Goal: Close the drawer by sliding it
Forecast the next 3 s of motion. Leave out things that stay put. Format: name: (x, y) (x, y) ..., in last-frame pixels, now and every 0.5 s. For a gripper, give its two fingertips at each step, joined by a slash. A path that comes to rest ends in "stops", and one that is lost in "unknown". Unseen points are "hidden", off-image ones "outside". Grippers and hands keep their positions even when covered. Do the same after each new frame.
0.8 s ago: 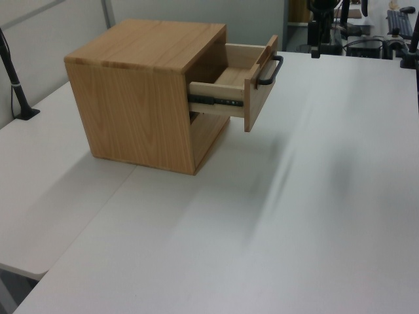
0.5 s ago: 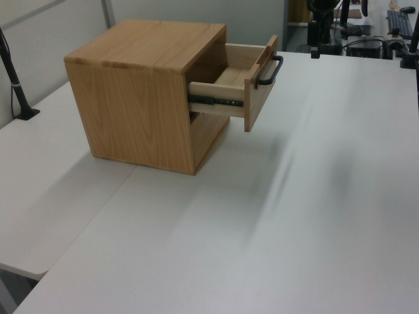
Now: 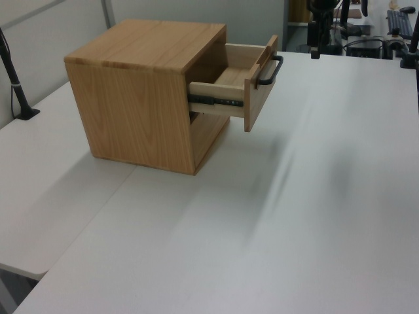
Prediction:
wooden drawer with black handle: (234, 81) (234, 81) (234, 81) (217, 80) (190, 77) (176, 76) (175, 76)
gripper: (325, 45)/(315, 59) (320, 58)/(317, 62) (295, 82)/(295, 83) (266, 97)/(266, 97) (233, 92)/(233, 92) (217, 91)/(217, 91) (271, 80)/(269, 82)

